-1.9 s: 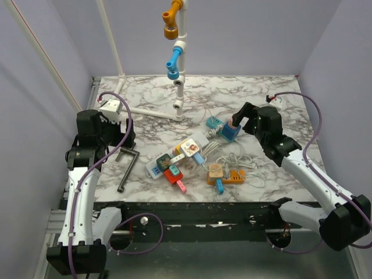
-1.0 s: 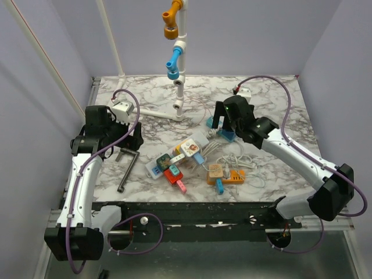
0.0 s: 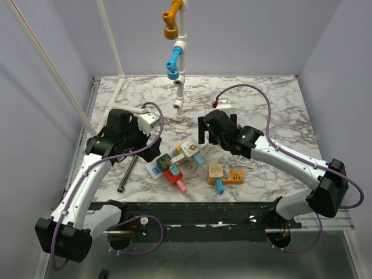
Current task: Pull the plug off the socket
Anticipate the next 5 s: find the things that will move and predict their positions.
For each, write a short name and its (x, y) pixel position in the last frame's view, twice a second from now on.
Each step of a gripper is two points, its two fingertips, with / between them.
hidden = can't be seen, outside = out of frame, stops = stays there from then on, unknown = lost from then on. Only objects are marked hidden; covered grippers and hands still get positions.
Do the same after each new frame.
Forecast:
robot's left gripper: (145, 139)/(160, 153) (147, 141)/(162, 156) (153, 146)/(166, 164) (163, 147)/(175, 167) (170, 146)/(182, 165) (177, 157)/(180, 162) (175, 159)/(177, 162) (166, 162)/(168, 165) (136, 150)/(139, 152) (131, 142)/(134, 144) (125, 133)/(134, 137)
robot's right gripper: (201, 134)/(223, 132) (189, 136)/(211, 132) (182, 144)/(203, 138) (181, 150)/(202, 144) (182, 149)/(197, 145) (181, 147)/(196, 143) (179, 147)/(194, 142) (177, 144)/(191, 140) stops

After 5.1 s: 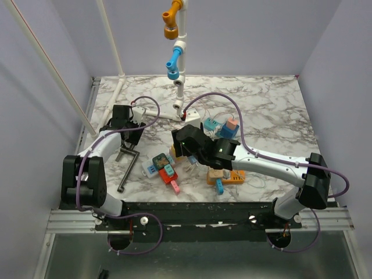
robot's left gripper: (123, 132)/(136, 138) (125, 119)/(144, 133) (159, 132)/(171, 152) (175, 131)/(187, 150) (175, 124)/(188, 143) (171, 120)/(184, 139) (170, 121)/(184, 140) (158, 122)/(171, 140) (169, 142)/(178, 162) (174, 133)/(184, 153) (178, 139)/(184, 150)
robot's right gripper: (177, 144)/(191, 139) (175, 146)/(195, 139) (189, 143)/(210, 135) (200, 162)/(219, 153) (191, 166)/(209, 154) (185, 160)/(200, 151) (185, 156)/(191, 153) stops

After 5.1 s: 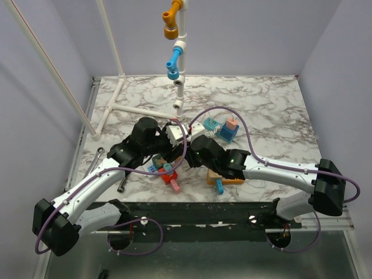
robot's left gripper: (178, 139)/(184, 151) (180, 141)/(185, 153) (177, 135)/(184, 147) (175, 136)/(182, 148) (173, 137)/(179, 149) (163, 139)/(174, 154) (159, 137)/(171, 154) (153, 135)/(166, 150) (153, 136)/(164, 152) (151, 142)/(163, 157) (154, 141)/(165, 154)
robot's right gripper: (185, 157)/(191, 153) (187, 160)/(192, 156) (189, 175)/(194, 171) (215, 140)/(222, 139) (279, 117)/(285, 120) (277, 124)/(282, 127) (270, 114)/(287, 123) (209, 113)/(232, 113) (175, 143)/(197, 134) (173, 153)/(193, 142) (177, 150)/(189, 143)

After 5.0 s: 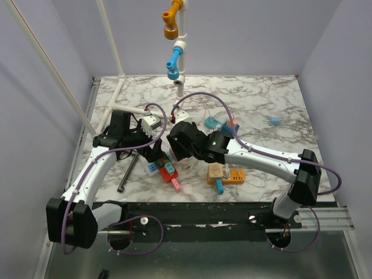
robot's left gripper: (153, 141)/(165, 155) (160, 140)/(169, 157) (161, 139)/(170, 157) (170, 137)/(178, 157) (174, 133)/(182, 153) (174, 134)/(182, 155) (175, 136)/(182, 154) (173, 138)/(180, 159) (172, 136)/(179, 157) (165, 131)/(175, 152) (160, 129)/(171, 152)
robot's right gripper: (177, 151)/(190, 143) (175, 149)/(187, 141) (174, 148)/(186, 140) (174, 148)/(186, 139) (174, 146)/(187, 139) (174, 146)/(187, 138) (175, 145)/(188, 138) (175, 146)/(188, 138) (175, 146)/(188, 138) (179, 136)/(193, 129) (189, 142)/(203, 135)

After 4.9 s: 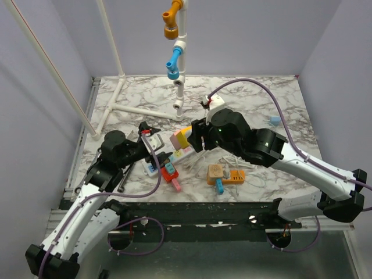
white cube adapter with picture: (194, 134) (182, 139) (175, 137) (176, 138) (181, 137) (187, 138) (217, 128) hidden hidden hidden hidden
yellow cube socket: (185, 137) (171, 142) (166, 137) (168, 138) (172, 137) (177, 137) (167, 141) (163, 138) (157, 138) (157, 139) (162, 145)
pink cube adapter: (177, 141) (161, 146) hidden hidden hidden hidden hidden hidden hidden hidden hidden
robot's left gripper: (161, 130)/(173, 152) (167, 133)/(175, 158) (166, 127)/(176, 150) (167, 130)/(173, 146) (170, 128)/(177, 143) (176, 129)/(181, 145) (161, 135)/(167, 149) (157, 134)/(163, 148) (154, 131)/(160, 146) (155, 132)/(162, 147) (161, 139)/(166, 156)
robot's right gripper: (189, 138)/(203, 131) (179, 143)/(191, 136) (169, 141)/(181, 135) (171, 143)/(182, 137) (176, 139)/(188, 134) (184, 143)/(195, 137) (211, 134)/(223, 129) (234, 116)/(249, 117) (263, 105)/(275, 113) (255, 118)/(266, 125) (251, 122)/(261, 129)

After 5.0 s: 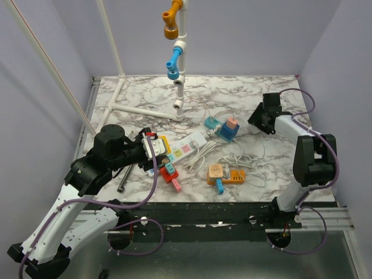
white cube adapter with picture: hidden (257, 126) (265, 130) (267, 131) hidden (267, 131) stops
yellow cube socket: (162, 145) (163, 148) (160, 147) (159, 135) (160, 130) (161, 133) (160, 133) (159, 135) (161, 147) (166, 158) (169, 158)
pink cube adapter: hidden hidden hidden (157, 149) (158, 151) (158, 154) (158, 155) hidden (176, 146) hidden hidden
robot's left gripper: (161, 139)/(166, 156) (164, 141)/(169, 158) (165, 139)/(170, 158) (169, 128)/(175, 147) (175, 122)/(176, 139) (173, 128)/(172, 147) (173, 128)/(172, 147) (170, 128)/(170, 148) (159, 131)/(165, 162) (159, 149)/(160, 177) (159, 139)/(164, 167)
robot's right gripper: (251, 122)/(261, 129) (252, 106)/(268, 117) (247, 104)/(264, 112) (212, 135)/(223, 127) (189, 152)/(188, 128) (170, 161)/(167, 133) (155, 165)/(155, 138) (151, 158)/(153, 141) (172, 163)/(177, 146) (182, 166)/(184, 149) (183, 168)/(185, 150)

